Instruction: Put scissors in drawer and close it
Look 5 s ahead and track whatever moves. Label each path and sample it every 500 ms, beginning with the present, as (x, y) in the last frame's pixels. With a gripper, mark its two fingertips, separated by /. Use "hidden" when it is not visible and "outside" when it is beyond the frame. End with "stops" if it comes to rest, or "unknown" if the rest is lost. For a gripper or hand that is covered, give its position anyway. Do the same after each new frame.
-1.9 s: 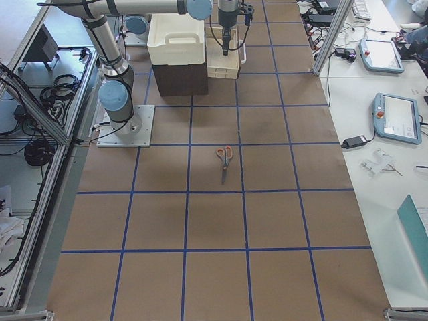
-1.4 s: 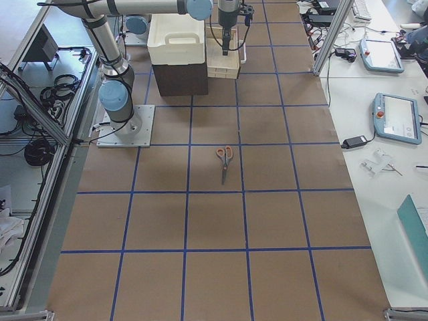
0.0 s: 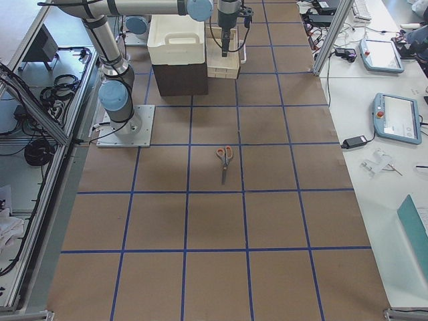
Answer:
robot's right gripper: (225, 43)/(224, 56) (224, 44)/(224, 57) (222, 54)/(224, 68) (215, 77)/(223, 92) (210, 107)/(224, 119) (200, 134)/(217, 142) (207, 153)/(225, 156) (217, 163)/(233, 164) (218, 165)/(232, 165) (218, 164)/(230, 164) (221, 164)/(228, 164)

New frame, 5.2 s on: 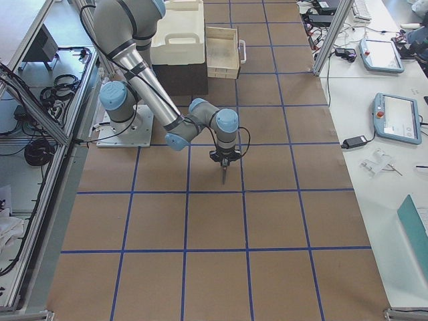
orange-handled scissors: (225, 162) (231, 141) (238, 121) (244, 100) (237, 81) (230, 62) (223, 43) (220, 43) (220, 46) (219, 48) (219, 51)
robot's right gripper: (222, 164)/(228, 164) (227, 161)/(233, 160) (238, 140)/(245, 139) (241, 102)/(247, 101) (234, 70)/(240, 69) (226, 50)/(232, 50) (220, 45)/(225, 45) (217, 45)/(223, 45) (217, 46)/(222, 46) (212, 44)/(228, 44) (213, 44)/(230, 44)

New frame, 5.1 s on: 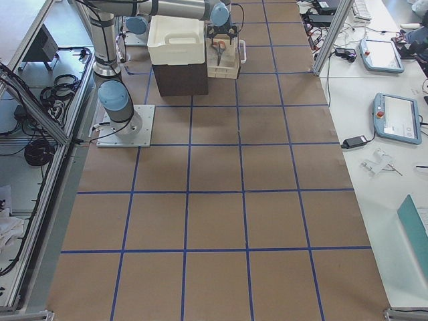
robot's right gripper: (214, 44)/(231, 44) (225, 48)/(243, 50) (223, 49)/(238, 57) (221, 40)/(226, 53) (226, 39)/(227, 52) (235, 38)/(237, 51) (233, 35)/(234, 49) (236, 34)/(238, 47) stops

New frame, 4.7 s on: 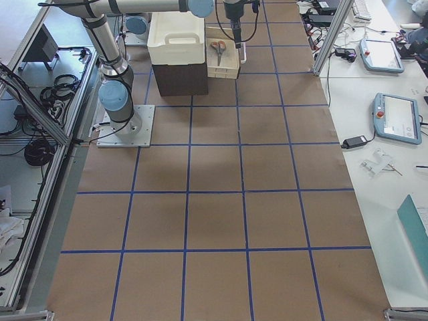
robot's left gripper: outside outside outside outside outside (260, 10)/(262, 19) (259, 31)/(259, 40) (253, 42)/(253, 51) (247, 43)/(247, 51) (244, 41)/(244, 50) (242, 40)/(242, 49)

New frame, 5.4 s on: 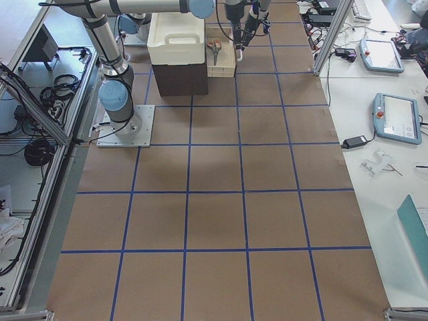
wooden drawer with white handle: (219, 51) (217, 51) (214, 50) (209, 50) (204, 50) (199, 50) (196, 50) (194, 50) stops
robot's left gripper: (240, 40)/(240, 48) (238, 38)/(238, 47) (236, 37)/(235, 46) (231, 35)/(231, 44) (226, 33)/(225, 42) (220, 33)/(219, 41) (215, 32)/(214, 41) (216, 31)/(215, 40) (226, 20)/(226, 29) outside/(237, 2) outside

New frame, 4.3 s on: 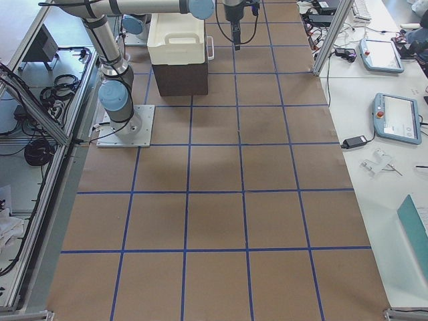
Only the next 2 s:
robot's left gripper: (233, 6)/(234, 15) outside outside outside outside

